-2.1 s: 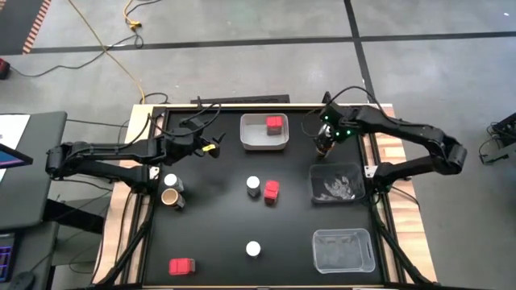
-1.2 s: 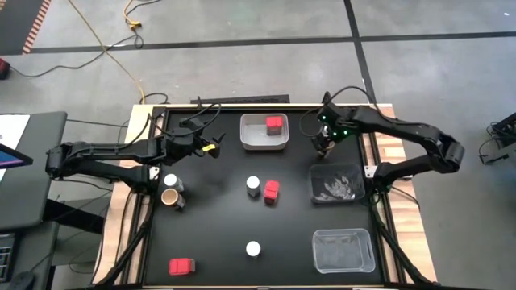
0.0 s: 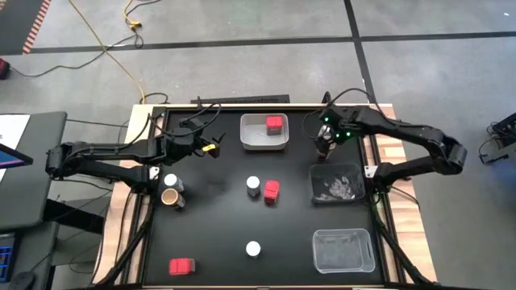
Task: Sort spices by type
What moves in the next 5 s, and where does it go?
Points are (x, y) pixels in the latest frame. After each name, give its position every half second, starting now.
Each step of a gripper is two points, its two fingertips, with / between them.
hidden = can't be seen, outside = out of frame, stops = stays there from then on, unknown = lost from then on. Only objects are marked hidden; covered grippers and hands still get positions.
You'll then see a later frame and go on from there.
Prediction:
spice jar with wooden lid: (323, 150) (323, 150) (326, 149) (337, 149) (344, 172) (344, 178) (343, 180) stops
robot's right gripper: (320, 145)/(336, 137) (319, 149)/(334, 141) (322, 147)/(334, 140) (338, 152)/(350, 143) (346, 174)/(357, 163) (342, 178)/(352, 167) (342, 176)/(352, 164) (342, 181)/(349, 167) stops

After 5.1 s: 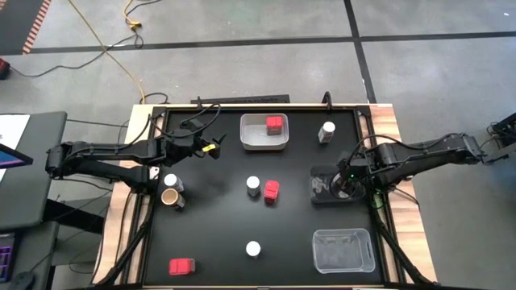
robot's left gripper: (212, 122)/(226, 134) (212, 122)/(226, 134) (212, 123)/(226, 134) (204, 124)/(219, 135) (180, 144)/(196, 152) (177, 160)/(192, 170) (176, 162)/(191, 171) (185, 169)/(201, 179) (208, 188)/(223, 196) (220, 199)/(233, 214) (207, 243)/(207, 267)
robot's right gripper: (342, 182)/(350, 166) (340, 182)/(349, 165) (341, 176)/(350, 159) (338, 165)/(352, 153) (331, 159)/(346, 152) (327, 154)/(342, 148) (326, 155)/(341, 149) (325, 157)/(340, 148) stops

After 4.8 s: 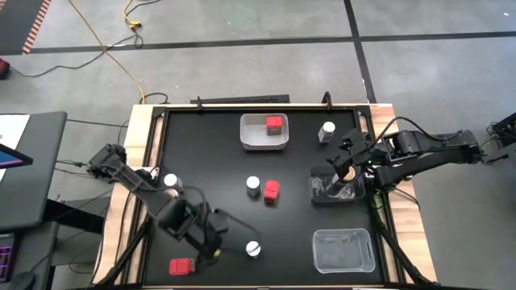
spice container with red lid: (182, 266) hidden hidden hidden hidden hidden hidden hidden hidden (248, 130) (256, 118)
robot's left gripper: (215, 229)/(217, 252) (194, 258)/(193, 283) (190, 262)/(187, 286) (185, 257)/(184, 281) (184, 259)/(185, 282) (183, 260)/(183, 284) (179, 263)/(179, 280) (182, 263)/(182, 278) (211, 201)/(218, 212) (243, 128)/(247, 138) (252, 112)/(252, 123)

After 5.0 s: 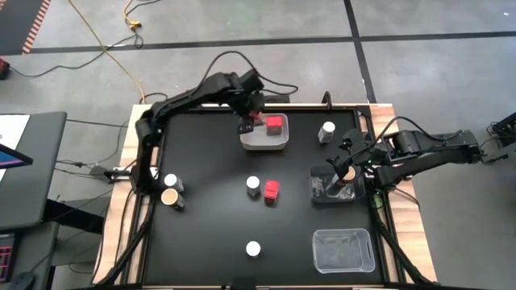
robot's left gripper: (252, 112)/(252, 123) (254, 123)/(253, 133) (253, 118)/(253, 127) (254, 118)/(253, 128) (259, 117)/(259, 127) (258, 114)/(258, 127) (253, 109)/(255, 122) (245, 118)/(252, 131) (252, 146)/(259, 162) (256, 165)/(259, 180) (236, 164)/(238, 178)
robot's right gripper: (325, 159)/(339, 146) (325, 158)/(339, 145) (326, 153)/(341, 142) (326, 152)/(341, 142) (326, 152)/(341, 142) (326, 152)/(341, 142) (326, 152)/(341, 142) (329, 141)/(345, 129) (319, 131)/(330, 113) (326, 135)/(328, 116) (328, 132)/(330, 117)

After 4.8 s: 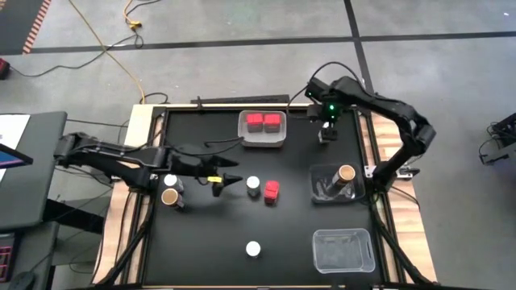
robot's left gripper: (240, 165)/(243, 179) (235, 165)/(237, 179) (234, 165)/(236, 179) (234, 165)/(236, 179) (234, 165)/(236, 179) (234, 163)/(237, 178) (234, 163)/(237, 177) (234, 162)/(237, 177) (234, 162)/(237, 176) (233, 155)/(238, 169) (253, 136)/(257, 155)
robot's right gripper: (327, 134)/(328, 117) (328, 133)/(328, 119) (327, 132)/(328, 117) (328, 130)/(331, 114) (329, 130)/(331, 113) (331, 138)/(330, 121) (325, 132)/(334, 117) (318, 126)/(335, 121) (318, 135)/(333, 129) (327, 131)/(336, 127) (320, 134)/(328, 128)

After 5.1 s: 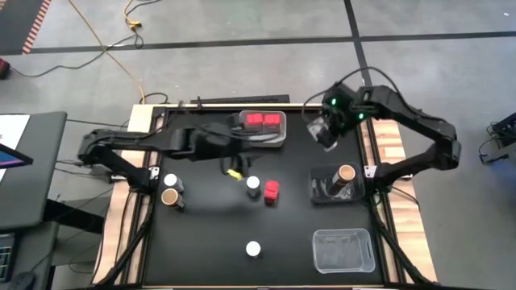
spice bottle with white cap: (321, 134) (313, 147) (309, 152) (305, 158) (303, 162) (303, 162) (304, 160) (308, 153) (312, 146) stops
robot's left gripper: (261, 134)/(264, 153) (295, 136)/(289, 153) (303, 141)/(295, 153) (302, 145)/(293, 157) (299, 149)/(292, 158) (299, 149)/(293, 158) (299, 148)/(293, 158) (297, 146)/(294, 158) (304, 143)/(305, 155) (307, 141)/(310, 151) (307, 145)/(310, 156)
robot's right gripper: (318, 141)/(325, 135) (311, 157)/(316, 150) (305, 160)/(309, 153) (297, 167)/(301, 160) (297, 167)/(300, 159) (296, 166)/(300, 158) (297, 167)/(301, 155) (319, 154)/(323, 140) (343, 143)/(349, 128) (332, 147)/(332, 126) (318, 153)/(318, 131)

